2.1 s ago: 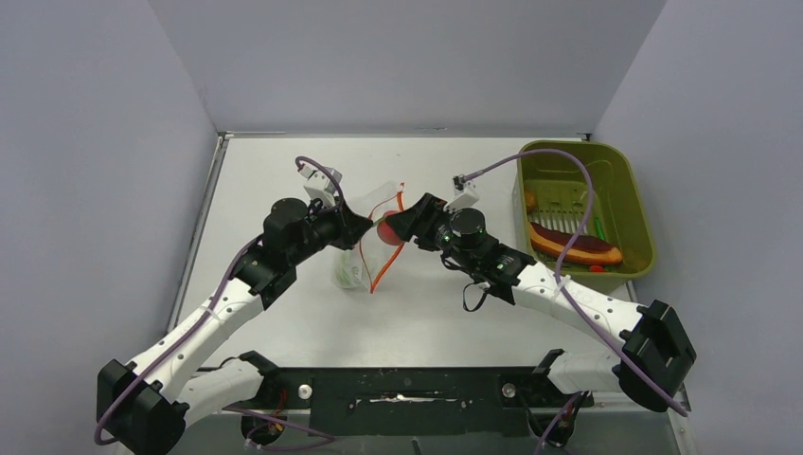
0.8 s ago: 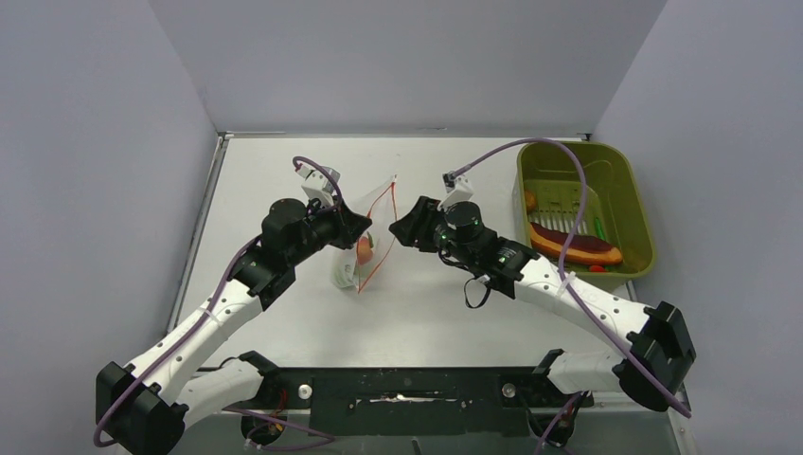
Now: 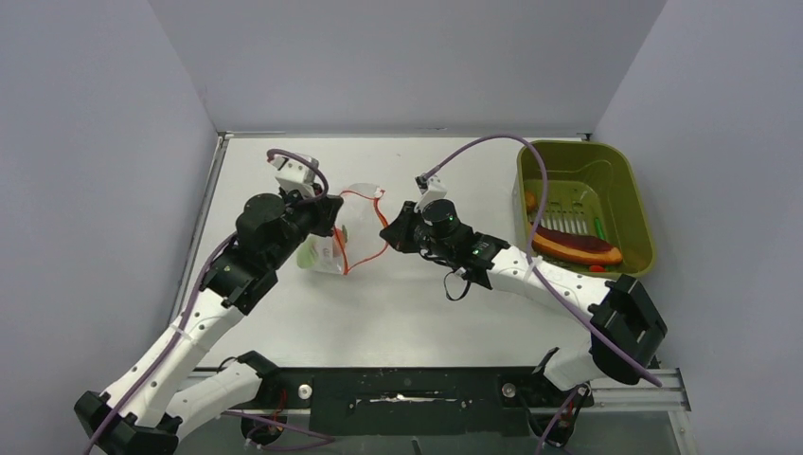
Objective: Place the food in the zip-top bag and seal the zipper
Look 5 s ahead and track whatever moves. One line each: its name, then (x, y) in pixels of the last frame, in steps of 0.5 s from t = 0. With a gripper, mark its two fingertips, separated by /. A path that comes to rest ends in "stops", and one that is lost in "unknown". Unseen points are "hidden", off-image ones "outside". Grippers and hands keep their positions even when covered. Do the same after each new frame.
clear zip-top bag with red zipper: (344, 231) (347, 245) (347, 249) stops
red peach: (329, 248) (330, 257) (330, 259) stops
green leafy vegetable: (310, 254) (314, 270) stops
robot's left gripper: (342, 199)/(342, 199) (360, 229)/(360, 229) stops
robot's right gripper: (384, 233)/(384, 233) (390, 237)/(399, 237) (408, 230)/(437, 228) (471, 205)/(513, 209) (554, 202)/(580, 209) (562, 216)/(588, 223) (556, 232)/(582, 244) (548, 201)/(566, 204) (526, 200)/(544, 200) stops

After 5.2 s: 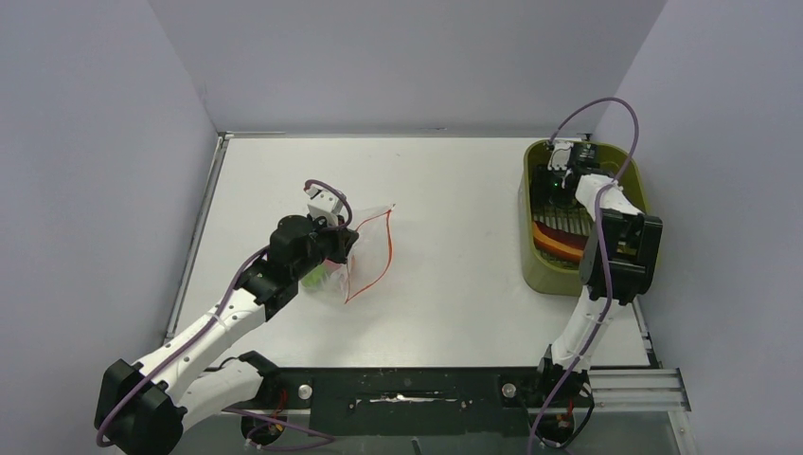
clear zip-top bag with red zipper: (350, 254) (346, 246) (346, 237) (347, 233) (353, 229) (359, 227) (359, 227) (358, 229) (356, 235) (358, 243) (362, 247)
red peach: (335, 261) (332, 256) (331, 251) (335, 247) (347, 241) (351, 239) (351, 239) (352, 239) (353, 241) (357, 247) (359, 252)
green leafy vegetable: (315, 275) (314, 274) (316, 270) (319, 267) (326, 262) (330, 260) stops
small round orange-brown food: hidden hidden (507, 158) (447, 174) (402, 184) (382, 200) (372, 221) (342, 253) (340, 256) (337, 262) (340, 265)
robot's left gripper: (357, 233)/(357, 233) (356, 226)/(356, 226) (355, 208)/(355, 208) (356, 206)/(356, 206) (357, 201)/(357, 201) (359, 199)/(359, 199) (360, 199)/(360, 199) (360, 200)/(360, 200) (358, 209)/(358, 209) (358, 221)/(358, 221) (359, 226)/(359, 226)
robot's right gripper: (531, 201)/(544, 201) (545, 184)/(560, 185) (510, 168)/(527, 168) (439, 185)/(454, 183) (396, 194)/(409, 192) (374, 210)/(386, 211) (372, 216)/(389, 217) (375, 215)/(395, 210) (440, 183)/(464, 178) (519, 172)/(546, 172) (563, 196)/(588, 201)

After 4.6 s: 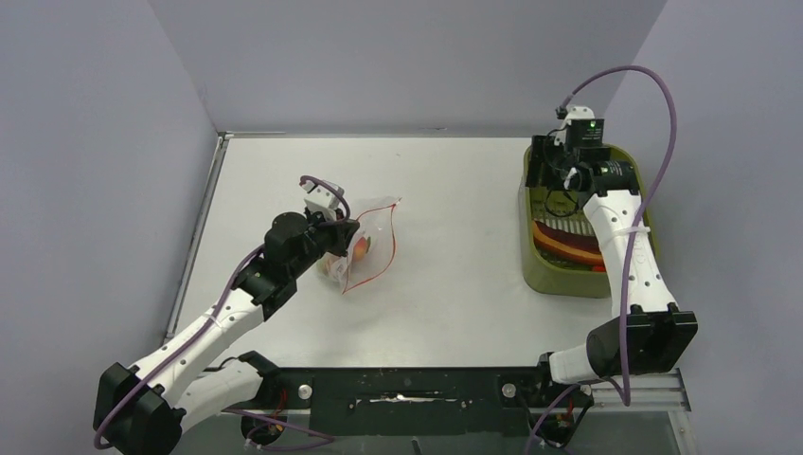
robot's right gripper: (533, 177)/(561, 179) (567, 195)/(591, 201) (563, 217)/(582, 224) (546, 231)/(567, 237) (538, 229)/(566, 227) (544, 221)/(568, 216) (538, 211)/(565, 202) (535, 226)/(561, 214) (532, 226)/(558, 213) (532, 228)/(554, 218) (535, 220)/(551, 213)

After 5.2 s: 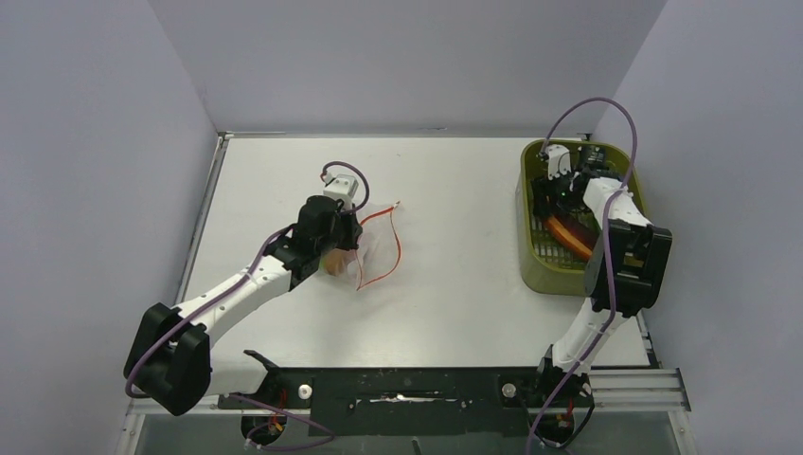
clear zip-top bag with red zipper: (363, 245) (355, 238) (359, 232) (370, 230) (381, 231) (389, 230) (395, 233) (395, 240) (399, 244) stops
red peach: (346, 253) (346, 245) (355, 240) (369, 242) (381, 242) (392, 243) (400, 247) (401, 251) (403, 257) (407, 259) (398, 261)
green leafy vegetable: (329, 260) (322, 260) (334, 259) (353, 261) (365, 262) (376, 264) (384, 266) (385, 269) (390, 277) (395, 280) (381, 280)
small round orange-brown food: (334, 261) (331, 258) (341, 254) (354, 256) (365, 255) (374, 256) (382, 260) (382, 264) (387, 271) (395, 274) (387, 276)
orange and dark red food slab: (580, 235) (579, 222) (579, 204) (581, 191) (564, 170) (498, 161) (441, 162) (406, 180) (408, 210) (409, 232) (406, 239)
robot's left gripper: (360, 228)/(360, 228) (358, 216)/(358, 216) (359, 198)/(359, 198) (363, 200)/(363, 200) (370, 198)/(370, 198) (382, 196)/(382, 196) (386, 200)/(386, 200) (389, 203)/(389, 203) (393, 212)/(393, 212) (399, 221)/(399, 221) (396, 221)/(396, 221)
robot's right gripper: (538, 212)/(554, 205) (540, 186)/(558, 179) (550, 165)/(570, 159) (556, 151)/(578, 146) (543, 138)/(566, 131) (482, 137)/(499, 124) (427, 156)/(437, 133) (394, 175)/(399, 150) (385, 220)/(390, 193) (387, 249)/(389, 220) (391, 255)/(393, 220)

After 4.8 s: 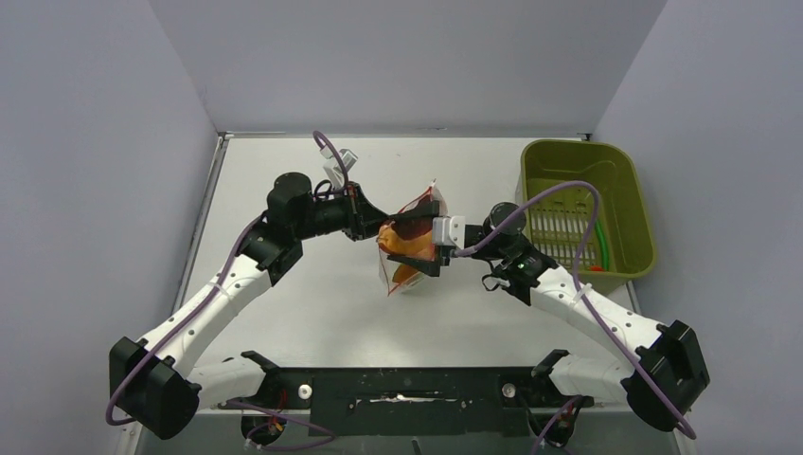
clear zip-top bag with red zipper: (410, 243) (382, 256) (386, 252) (369, 240) (351, 234) (350, 238) (350, 238) (350, 238) (350, 238) (356, 232) (369, 221)
red peach: (412, 258) (372, 266) (382, 261) (360, 250) (336, 243) (336, 246) (336, 246) (336, 247) (336, 247) (343, 243) (357, 235)
green leafy vegetable: (399, 278) (347, 283) (357, 270) (338, 256) (316, 245) (316, 246) (316, 246) (316, 247) (316, 247) (323, 244) (338, 239)
small round orange-brown food: (403, 273) (358, 282) (368, 271) (349, 257) (326, 247) (326, 249) (326, 249) (326, 249) (326, 250) hidden hidden
orange and dark red food slab: (410, 235) (399, 248) (404, 255) (386, 243) (366, 235) (367, 241) (368, 241) (368, 241) (369, 241) (371, 233) (376, 219)
robot's left gripper: (398, 222)/(398, 222) (390, 216)/(390, 216) (384, 216)/(384, 216) (358, 193)/(358, 193) (356, 200)/(356, 200) (360, 202)/(360, 202) (362, 205)/(362, 205) (363, 206)/(363, 206) stops
robot's right gripper: (389, 252)/(391, 219) (402, 256)/(407, 224) (401, 257)/(407, 228) (405, 224)/(417, 219) (388, 237)/(400, 235) (377, 248)/(386, 247) (374, 254)/(384, 254) (374, 254)/(377, 254) (372, 256)/(380, 257) (378, 256)/(381, 257) (382, 232)/(385, 233)

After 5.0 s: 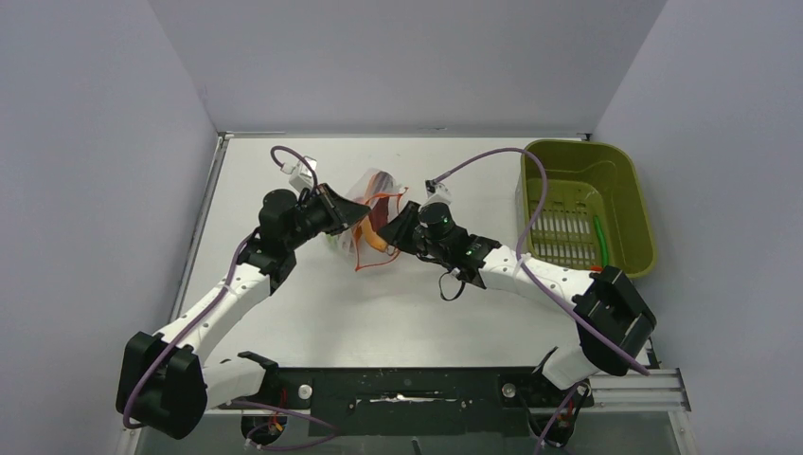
clear zip-top bag with red zipper: (370, 220) (377, 216) (377, 224) (376, 230) (375, 235) (363, 238) (348, 240) (352, 243) (354, 248) (359, 254) (365, 261)
red peach: (358, 235) (367, 234) (369, 241) (367, 246) (364, 250) (351, 250) (335, 249) (336, 251) hidden hidden (349, 279)
green leafy vegetable: (340, 239) (353, 237) (354, 240) (352, 244) (349, 248) (337, 258) (323, 270) (323, 269) (323, 270) (325, 273) (327, 276)
orange and dark red food slab: (376, 219) (380, 219) (383, 226) (380, 233) (378, 240) (364, 246) (347, 251) (348, 254) (349, 260) (353, 261) (357, 260)
robot's left gripper: (369, 208)/(369, 208) (374, 205)/(374, 205) (375, 203)/(375, 203) (374, 205)/(374, 205) (374, 207)/(374, 207) (332, 181)/(332, 181) (337, 215)/(337, 215) (357, 213)/(357, 213) (367, 221)/(367, 221) (369, 228)/(369, 228) (379, 246)/(379, 246)
robot's right gripper: (383, 231)/(386, 232) (388, 218)/(391, 219) (388, 226)/(402, 230) (405, 224)/(419, 226) (409, 249)/(414, 249) (371, 208)/(371, 208) (379, 226)/(379, 226) (390, 227)/(401, 227) (437, 181)/(464, 182) (512, 175)/(542, 181) (573, 199)/(602, 208)

